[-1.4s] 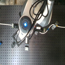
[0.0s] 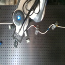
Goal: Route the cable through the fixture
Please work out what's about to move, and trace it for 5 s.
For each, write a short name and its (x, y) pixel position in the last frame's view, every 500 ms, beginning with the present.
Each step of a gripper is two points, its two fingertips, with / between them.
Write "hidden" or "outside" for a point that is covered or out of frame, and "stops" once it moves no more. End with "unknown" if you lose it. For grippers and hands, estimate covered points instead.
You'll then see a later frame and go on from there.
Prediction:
robot's right gripper: (26, 24)/(27, 24) (28, 22)/(28, 21) (26, 22)/(26, 22) (24, 22)/(25, 22) (24, 22)/(25, 22) (24, 22)/(25, 22) (24, 22)/(25, 21) (24, 21)/(24, 21) (22, 20)/(22, 20) (21, 21)/(21, 22) (22, 25)/(23, 25)

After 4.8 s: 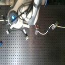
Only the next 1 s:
robot's right gripper: (22, 24)/(22, 24) (23, 24)/(23, 24) (23, 20)/(24, 20)

